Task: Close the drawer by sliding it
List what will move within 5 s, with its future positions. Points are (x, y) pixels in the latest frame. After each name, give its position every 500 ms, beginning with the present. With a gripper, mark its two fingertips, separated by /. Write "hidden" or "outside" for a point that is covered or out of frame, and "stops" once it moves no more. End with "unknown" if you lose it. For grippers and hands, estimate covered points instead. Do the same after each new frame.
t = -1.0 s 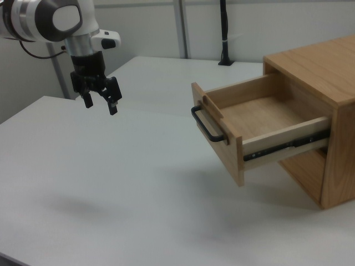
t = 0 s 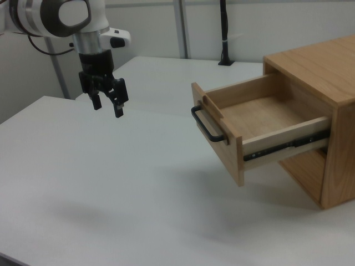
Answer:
wooden drawer with black handle: (255, 124) (255, 124) (255, 124) (256, 124) (261, 122) (285, 116) (292, 113) (298, 111) (305, 109) (309, 107) (311, 107)
gripper: (121, 116)/(100, 109) (127, 116)/(124, 114) (146, 116)/(145, 115) (170, 118)/(168, 117) (199, 123)/(198, 122) (231, 111)/(230, 110) (253, 107)/(251, 106) (259, 110)/(257, 110) (269, 109)/(267, 108) (277, 109)/(275, 109) (282, 109)/(280, 108)

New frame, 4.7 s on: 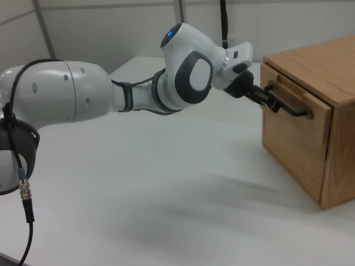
gripper: (279, 109)/(277, 108) (284, 110)/(282, 109) (289, 112)/(287, 111) (273, 103)/(269, 101) (225, 111)/(214, 104) (180, 119)/(161, 112) (151, 111)/(129, 107) (140, 108)/(117, 105) (140, 109)/(116, 104) (145, 105)/(122, 99) (141, 105)/(118, 100)

